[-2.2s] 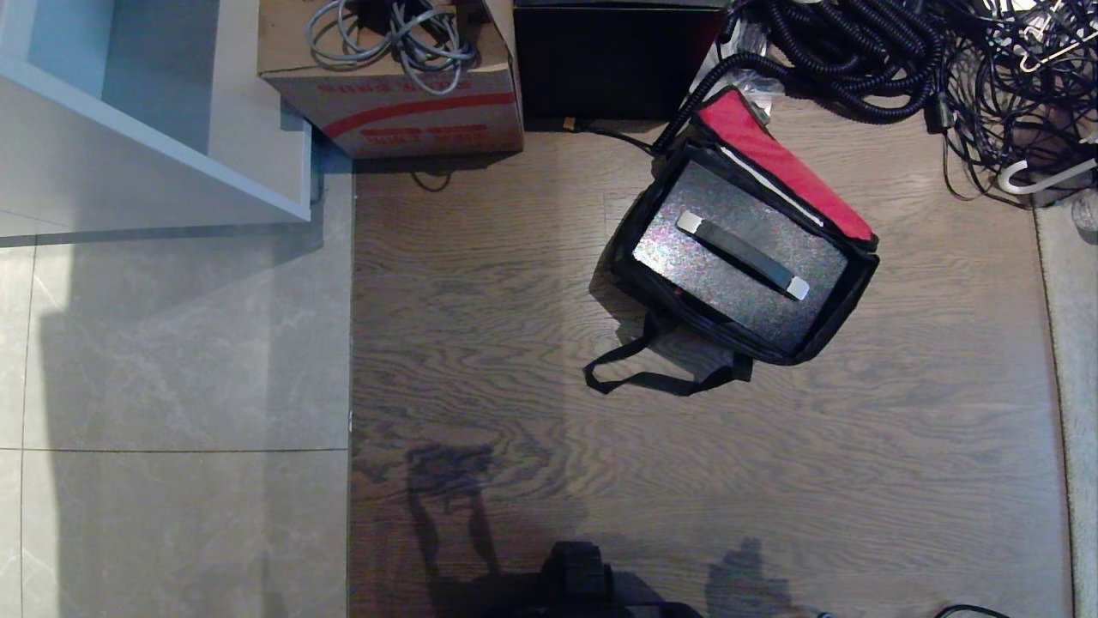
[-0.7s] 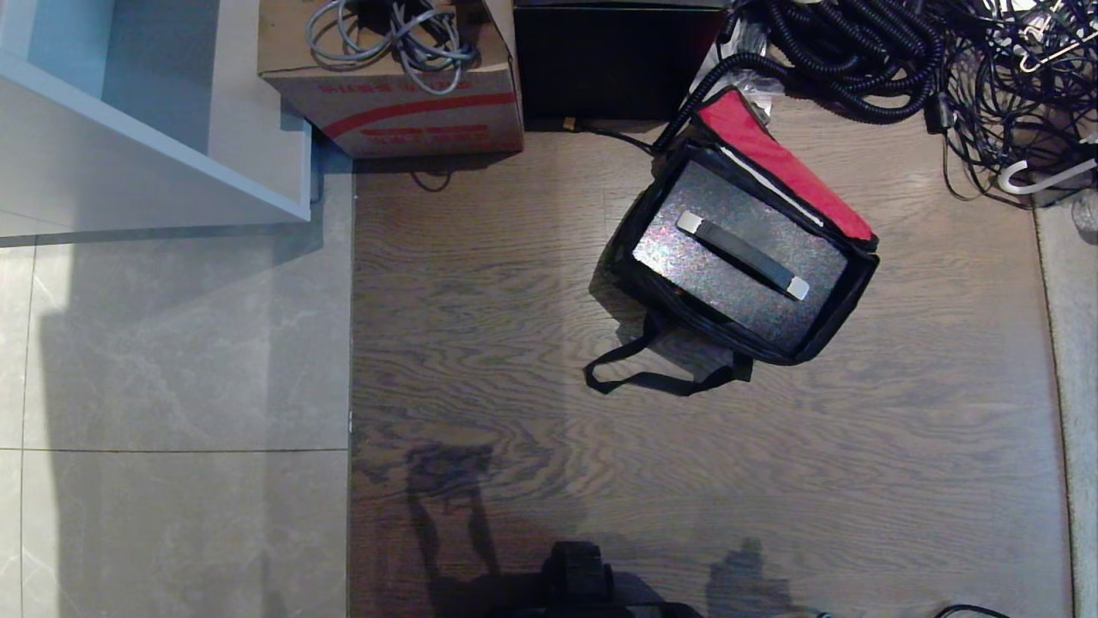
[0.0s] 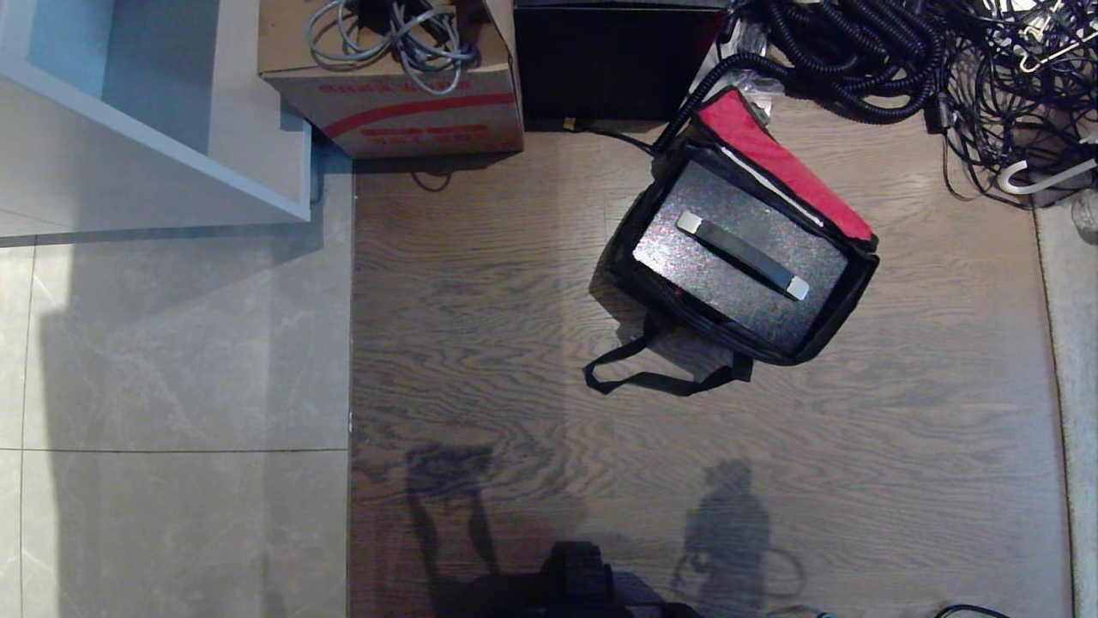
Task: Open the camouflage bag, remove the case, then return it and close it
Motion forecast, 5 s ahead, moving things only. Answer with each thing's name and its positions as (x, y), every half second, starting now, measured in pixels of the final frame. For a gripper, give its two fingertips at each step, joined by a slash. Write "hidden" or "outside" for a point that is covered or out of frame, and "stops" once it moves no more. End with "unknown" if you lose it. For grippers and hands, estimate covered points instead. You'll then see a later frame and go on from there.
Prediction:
robot's right gripper: outside (823, 354)/(824, 354) (719, 322)/(756, 316) (740, 317)/(802, 278) (719, 301)/(791, 254) (726, 278)/(799, 228) (737, 261)/(809, 217) (768, 249)/(837, 205) (758, 269)/(805, 240) (763, 276)/(769, 273) (755, 283)/(766, 277)

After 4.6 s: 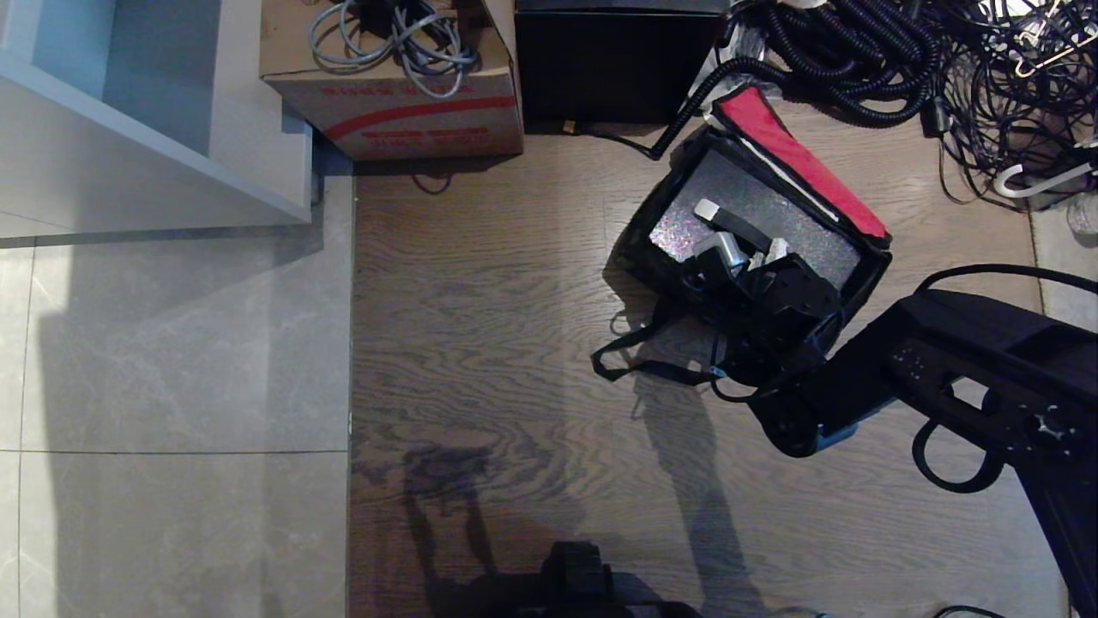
dark metal case with handle: (755, 240) (755, 242) (753, 240) (756, 237) (758, 238) (762, 237) (771, 222) (782, 207) (789, 204) (777, 229) (774, 237)
robot's right gripper: (762, 278)/(767, 275) (752, 284)/(769, 275) (757, 267)/(795, 249) (771, 255)/(812, 238) (770, 264)/(777, 262) (766, 267)/(774, 264) (797, 219)/(806, 215) (845, 177)/(856, 173) (872, 167)/(885, 163) (848, 199)/(850, 198) (795, 256)/(797, 255)

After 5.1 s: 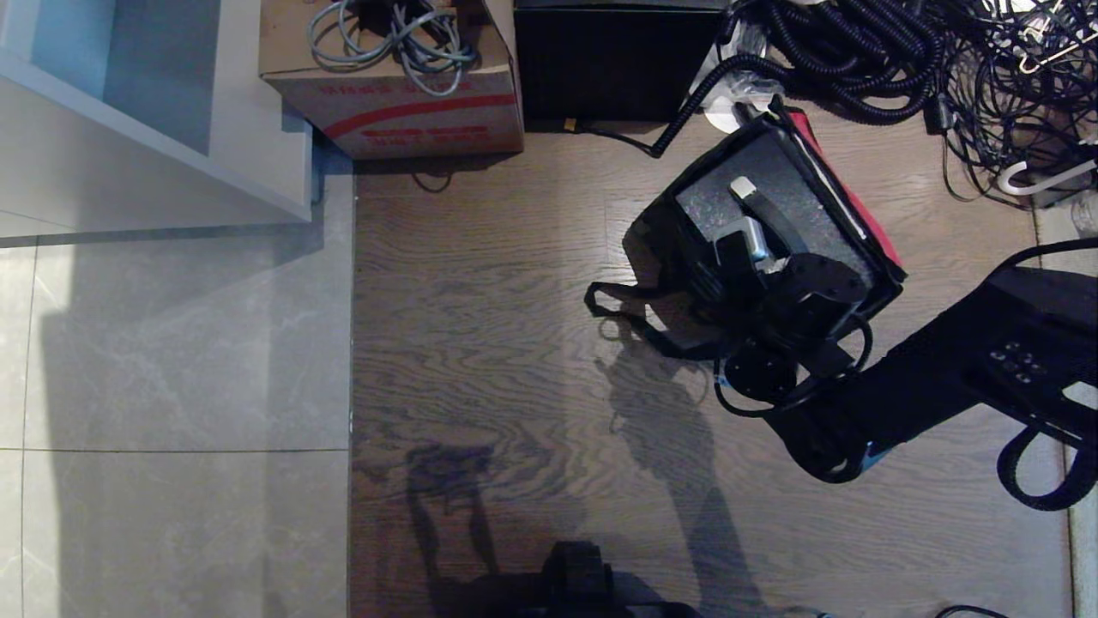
black and red fabric bag: (763, 237) (763, 237) (763, 237) (764, 237) (769, 241) (773, 245) (784, 263) (815, 279) (823, 286) (819, 288) (812, 290)
dark metal case with handle: (774, 237) (774, 237) (774, 237) (774, 237) (781, 242) (787, 247) (801, 263) (835, 277) (843, 284) (838, 288) (825, 294)
robot's right gripper: (792, 265)/(794, 264) (767, 269)/(814, 252) (770, 249)/(840, 228) (797, 237)/(867, 220) (794, 261)/(857, 245) (795, 282)/(852, 261) (815, 306)/(871, 280) (849, 320)/(906, 299) (856, 340)/(904, 320) (861, 339)/(868, 336) (804, 353)/(810, 351)

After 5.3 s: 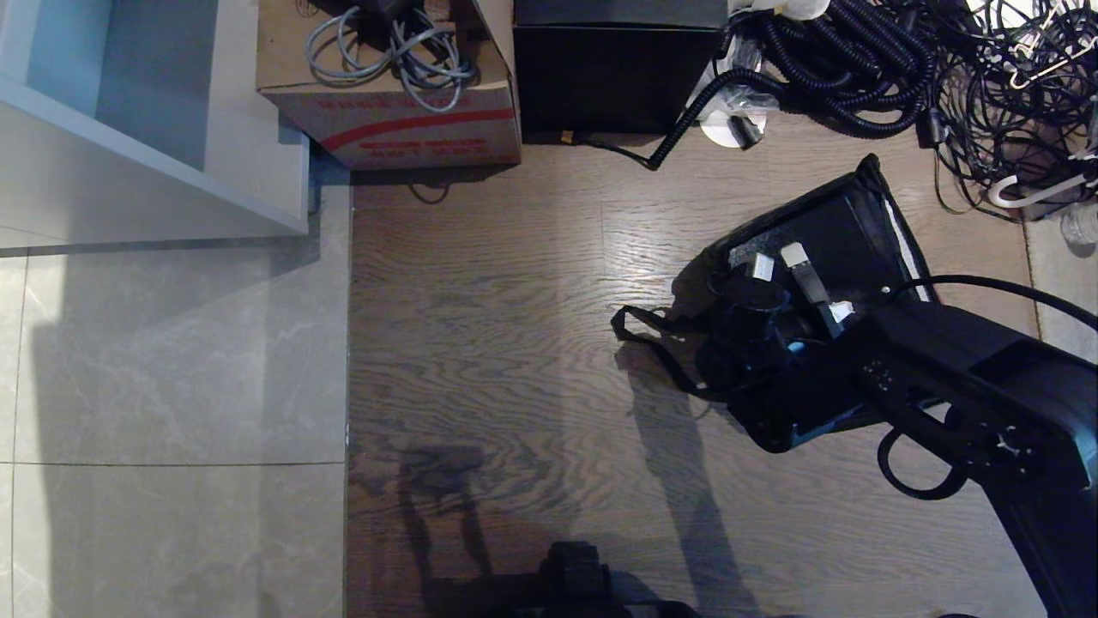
black and red fabric bag: (806, 292) (818, 291) (830, 284) (840, 280) (862, 280) (877, 281) (875, 284) (868, 285) (864, 284) stops
dark metal case with handle: (817, 299) (832, 291) (851, 283) (863, 278) (888, 278) (904, 279) (901, 282) (894, 283) (888, 284) stops
robot's right gripper: (797, 354)/(804, 352) (824, 335)/(831, 333) (848, 328)/(880, 319) (873, 325)/(922, 311) (902, 322)/(959, 306) (895, 328)/(951, 314) (883, 331)/(940, 316) (869, 311)/(936, 291) (880, 314)/(979, 286) (907, 341)/(983, 328) (960, 298)/(962, 299)

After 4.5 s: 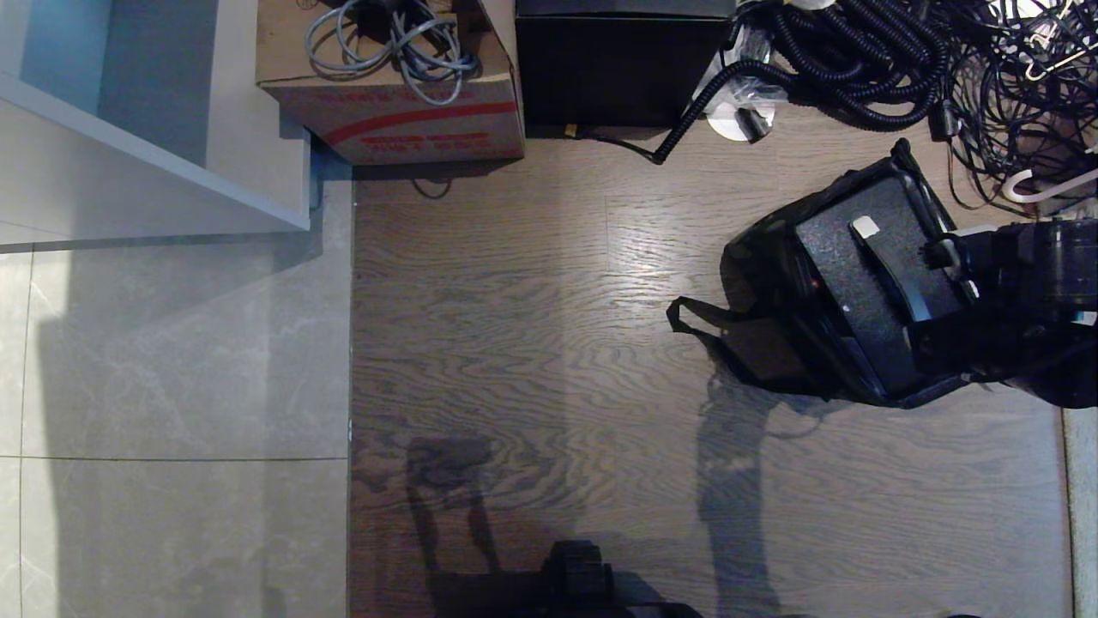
black and red fabric bag: (860, 283) (860, 283) (860, 283) (857, 284) (811, 296) (766, 309) (739, 316) stops
dark metal case with handle: (882, 285) (882, 285) (883, 285) (880, 286) (828, 301) (776, 316) (745, 324) stops
robot's right gripper: (910, 344)/(981, 333) (963, 290)/(965, 291) (1012, 221)/(1013, 222) (972, 229)/(973, 229) (855, 267)/(856, 268) (784, 267)/(785, 268) (838, 259)/(839, 260) (763, 317)/(798, 318) (735, 346)/(805, 323) (736, 381)/(805, 330) (733, 357)/(801, 303)

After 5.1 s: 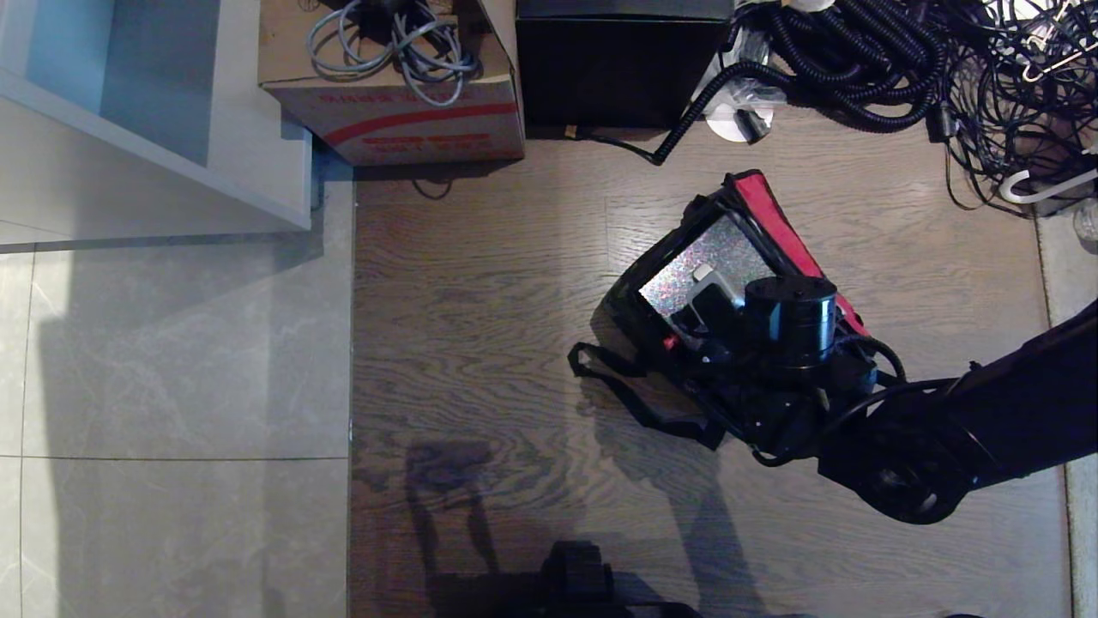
black and red fabric bag: (739, 316) (739, 316) (739, 316) (747, 304) (753, 294) (753, 294) (769, 278) (772, 281) (781, 289) (789, 308) (795, 305)
dark metal case with handle: (745, 324) (745, 324) (745, 324) (755, 311) (763, 299) (763, 299) (784, 280) (788, 283) (798, 292) (803, 313) (815, 307)
robot's right gripper: (741, 355)/(810, 302) (738, 353)/(809, 304) (741, 340)/(810, 294) (756, 323)/(827, 282) (767, 323)/(839, 288) (766, 337)/(832, 309) (793, 319)/(859, 295) (795, 328)/(857, 307) (814, 337)/(824, 333) (815, 350)/(821, 347) (834, 334)/(850, 327)

